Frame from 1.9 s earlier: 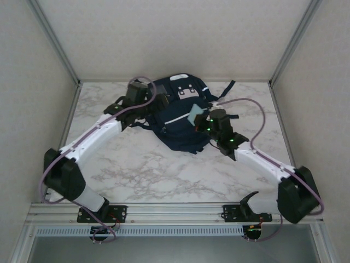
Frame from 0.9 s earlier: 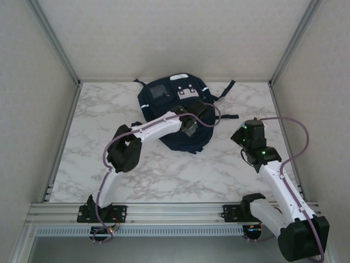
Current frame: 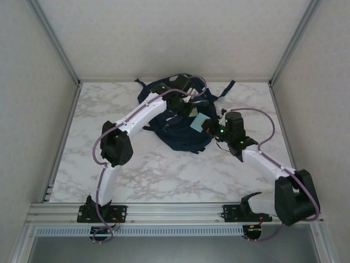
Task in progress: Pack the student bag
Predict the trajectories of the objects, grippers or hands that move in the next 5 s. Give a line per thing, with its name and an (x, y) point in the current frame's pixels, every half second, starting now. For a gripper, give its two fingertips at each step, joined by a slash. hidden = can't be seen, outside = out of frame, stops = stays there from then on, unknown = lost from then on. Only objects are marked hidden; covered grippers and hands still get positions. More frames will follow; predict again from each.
light blue sticky note pad: (200, 122) (191, 118) hidden hidden (189, 115) (189, 115) (189, 115) hidden hidden hidden hidden
left gripper: (187, 113)/(190, 111) (187, 109)/(190, 107) (186, 107)/(188, 105) (186, 107)/(188, 104) (186, 107)/(189, 105) (186, 107)/(189, 104) (186, 107)/(189, 104) (180, 108)/(198, 105) (164, 116)/(182, 109) (154, 122)/(169, 112) (156, 123)/(167, 115)
right gripper: (203, 124)/(204, 127) (193, 118)/(194, 121) (191, 114)/(192, 117) (192, 113)/(193, 116) (193, 113)/(194, 116) (193, 108)/(193, 117) (194, 106)/(193, 118) (199, 119)/(196, 131) (184, 126)/(182, 139) (167, 128)/(169, 141) (162, 126)/(168, 139)

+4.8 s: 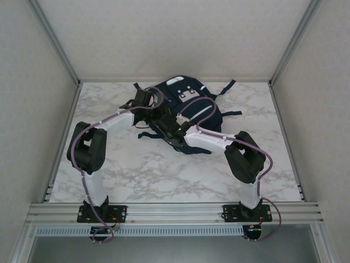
navy blue backpack: (184, 114) (184, 114) (184, 114) (184, 114) (182, 114) (178, 114) (174, 114) (173, 115) (173, 115) (171, 115) (166, 112)
left gripper: (155, 123)/(168, 113) (157, 124)/(167, 117) (159, 125)/(165, 121) (161, 126)/(165, 124) (158, 127)/(163, 123) (151, 130)/(160, 121) (143, 132)/(157, 119) (145, 133)/(155, 124) (146, 134)/(153, 128) (147, 134)/(151, 132) (146, 133)/(150, 130)
right gripper: (159, 125)/(166, 138) (165, 128)/(170, 140) (171, 131)/(175, 141) (183, 134)/(185, 141) (190, 135)/(193, 140) (181, 136)/(184, 141) (172, 138)/(174, 142) (183, 135)/(185, 139) (193, 132)/(196, 135) (201, 128)/(203, 130) (197, 117)/(199, 119)

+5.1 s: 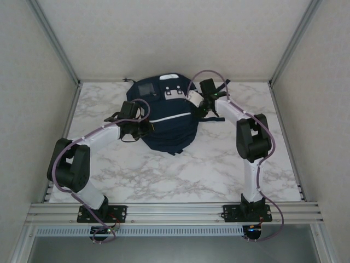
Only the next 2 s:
left gripper: (146, 133)/(149, 130) (137, 134)/(150, 123) (99, 135)/(125, 130) (92, 134)/(119, 128) (89, 134)/(115, 126)
right gripper: (196, 115)/(199, 117) (209, 115)/(213, 124) (228, 134)/(257, 135) (229, 130)/(258, 133) (229, 128)/(258, 131)

